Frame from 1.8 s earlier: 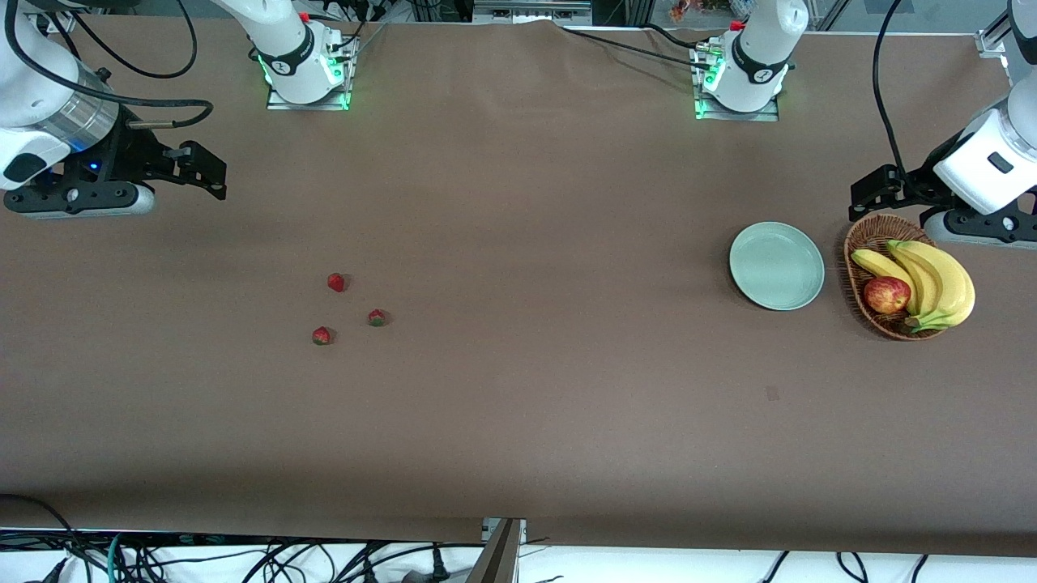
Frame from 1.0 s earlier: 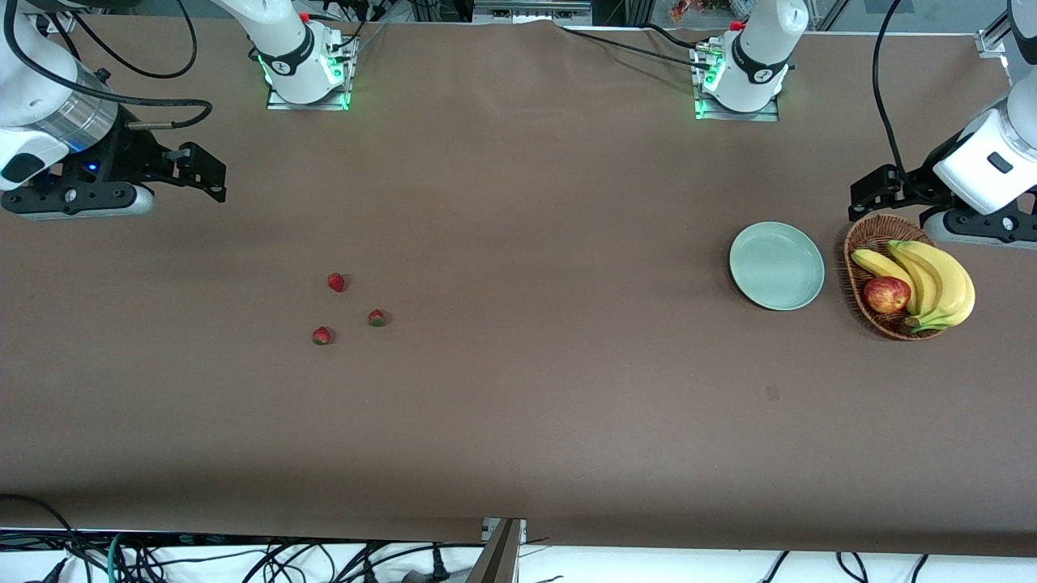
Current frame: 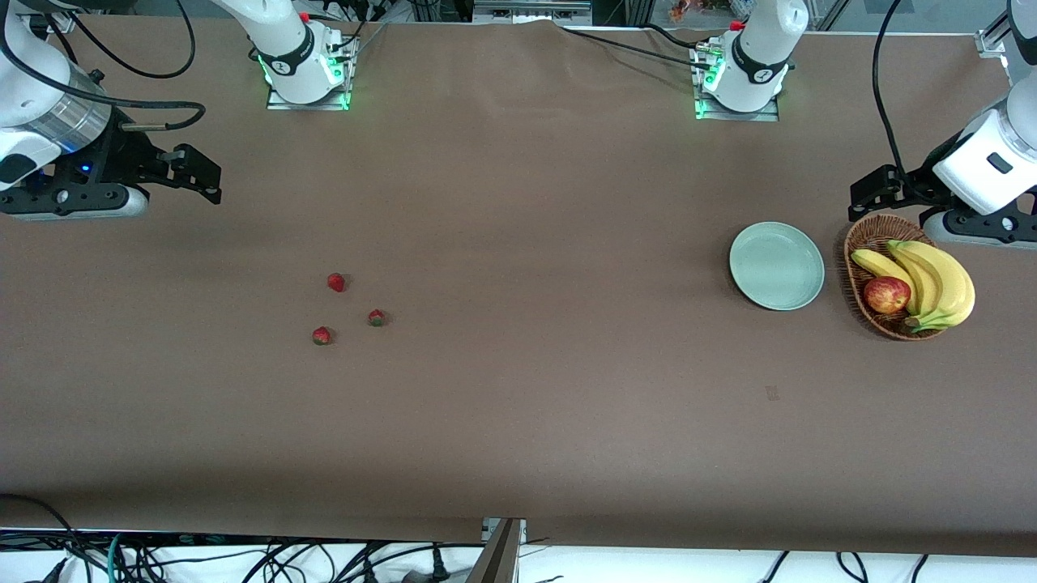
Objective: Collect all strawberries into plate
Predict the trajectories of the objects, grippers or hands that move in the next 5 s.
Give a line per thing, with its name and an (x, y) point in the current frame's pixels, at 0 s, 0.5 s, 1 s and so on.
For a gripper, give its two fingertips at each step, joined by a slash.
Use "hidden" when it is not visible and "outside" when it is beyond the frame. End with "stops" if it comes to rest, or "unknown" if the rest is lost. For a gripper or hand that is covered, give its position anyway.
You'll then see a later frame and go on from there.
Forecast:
red strawberry: (335, 282) (335, 282) (335, 282) hidden (335, 282) (335, 286) (336, 293) (436, 287) (537, 279) (588, 259) (610, 264)
robot's left gripper: (852, 215)/(917, 221) (852, 215)/(917, 221) (852, 215)/(917, 221) (852, 215)/(917, 221) (852, 215)/(917, 222) (852, 215)/(917, 221) (852, 215)/(917, 222) (851, 216)/(916, 222) (849, 229)/(911, 233) (816, 259)/(871, 262) (796, 259)/(847, 263)
robot's right gripper: (152, 203)/(217, 200) (188, 212)/(250, 205) (271, 248)/(322, 240) (315, 262)/(358, 257) (315, 281)/(352, 273) (321, 284)/(341, 280) (325, 291)/(340, 288) (384, 289)/(400, 288) (527, 275)/(542, 278) (594, 250)/(607, 253) (572, 252)/(608, 263)

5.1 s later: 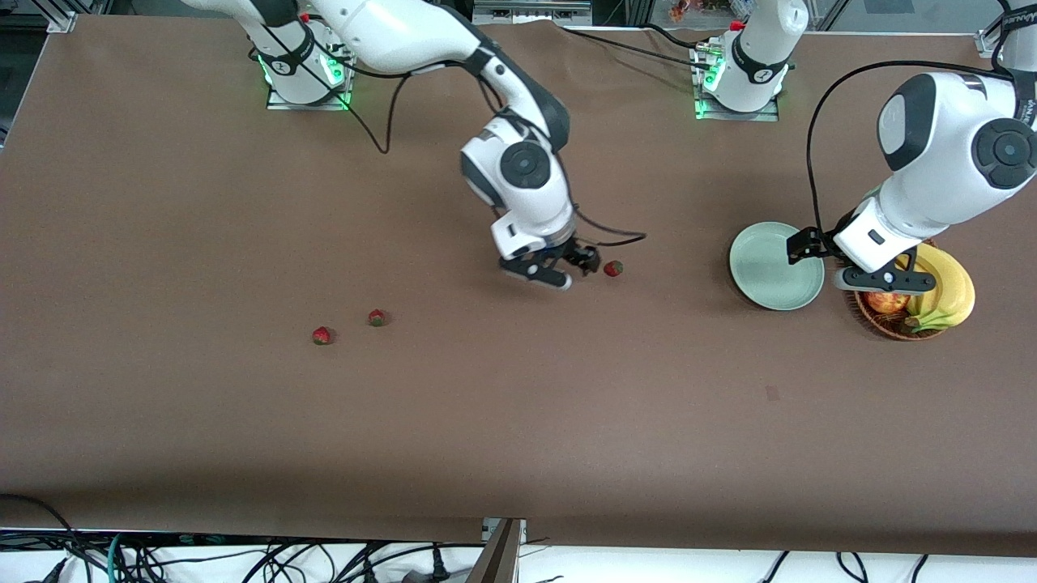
red strawberry: (612, 269) (612, 270) (612, 270) hidden hidden hidden hidden hidden hidden (783, 280) hidden
robot's left gripper: (791, 259)/(842, 263) (696, 272)/(743, 274) (621, 283)/(663, 282) (604, 277)/(644, 274) (597, 269)/(635, 265) (608, 271)/(622, 269) (639, 273)/(655, 270) (772, 261)/(788, 260) (777, 267)/(792, 267) (771, 268)/(799, 269) (781, 275)/(826, 277)
robot's right gripper: (545, 261)/(583, 273) (418, 308)/(461, 310) (359, 317)/(400, 314) (347, 321)/(383, 318) (355, 319)/(386, 316) (363, 319)/(379, 318) (378, 318)/(391, 317) (424, 308)/(438, 309) (534, 280)/(548, 283) (600, 253)/(612, 256) (584, 260)/(607, 266)

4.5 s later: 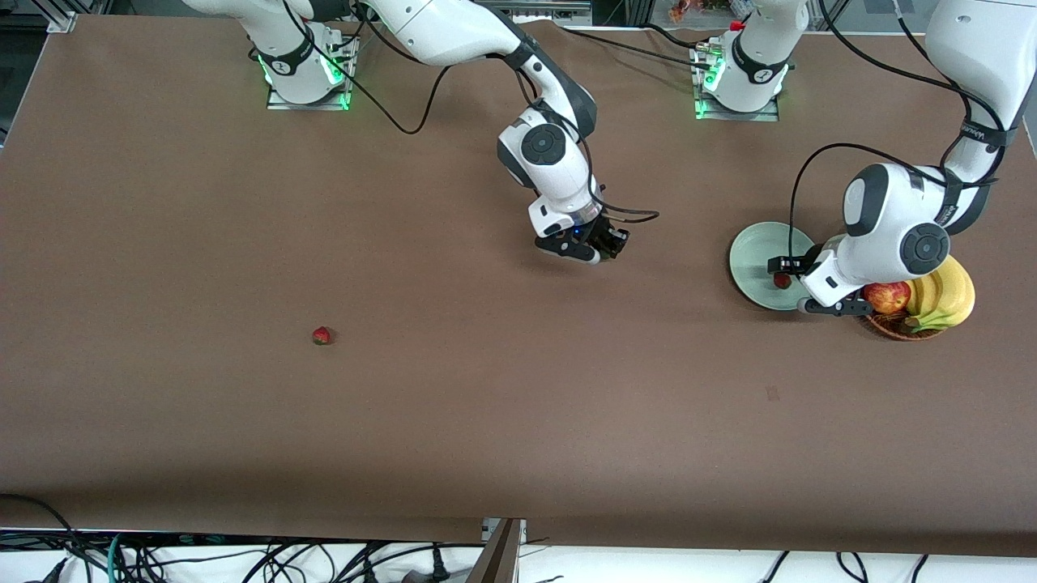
red strawberry: (321, 335) (321, 335) (321, 335) (321, 335) hidden (321, 335) (321, 335) (318, 338) (372, 332) (432, 323) (506, 299)
robot's left gripper: (771, 269)/(800, 269) (781, 275)/(825, 277) (736, 276)/(781, 275) (646, 264)/(689, 261) (598, 258)/(639, 256) (589, 258)/(629, 255) (594, 258)/(614, 256) (613, 268)/(627, 265) (710, 289)/(725, 286) (772, 282)/(787, 280) (766, 277)/(785, 276)
robot's right gripper: (600, 252)/(612, 255) (583, 261)/(607, 267) (534, 279)/(564, 286) (425, 309)/(458, 309) (324, 332)/(357, 324) (293, 336)/(325, 328) (301, 337)/(331, 330) (305, 337)/(325, 332) (332, 337)/(346, 334) (431, 318)/(446, 318) (536, 293)/(549, 295)

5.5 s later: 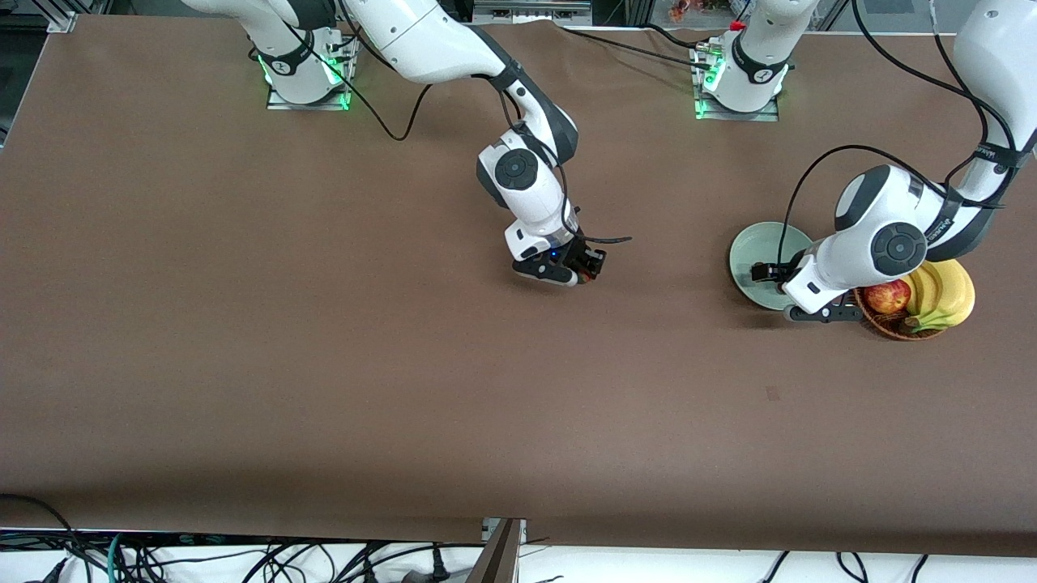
red strawberry: (583, 274) (583, 283) (579, 282) (578, 282) hidden hidden hidden hidden hidden hidden (750, 261)
robot's left gripper: (758, 276)/(801, 276) (744, 283)/(788, 280) (655, 270)/(699, 263) (580, 267)/(621, 257) (560, 281)/(599, 271) (560, 284)/(598, 274) (574, 284)/(587, 280) (601, 288)/(615, 283) (714, 287)/(729, 283) (777, 279)/(792, 278) (766, 276)/(800, 274)
robot's right gripper: (577, 273)/(593, 276) (535, 279)/(576, 291) (459, 293)/(502, 310) (391, 267)/(441, 281) (320, 230)/(374, 241) (246, 217)/(302, 222) (197, 192)/(255, 191) (172, 181)/(233, 178) (155, 184)/(219, 182) (153, 191)/(217, 189) (152, 196)/(216, 194)

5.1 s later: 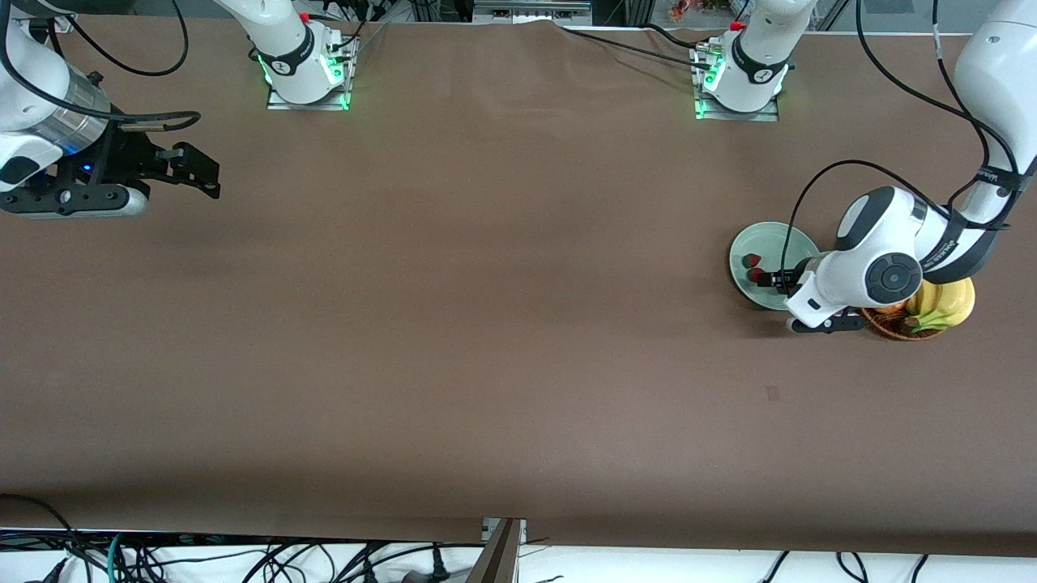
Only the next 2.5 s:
robot's left gripper: (765, 279)/(807, 276) (818, 287)/(868, 285) (869, 279)/(925, 280) (872, 265)/(933, 271) (857, 233)/(922, 238) (850, 221)/(913, 226)

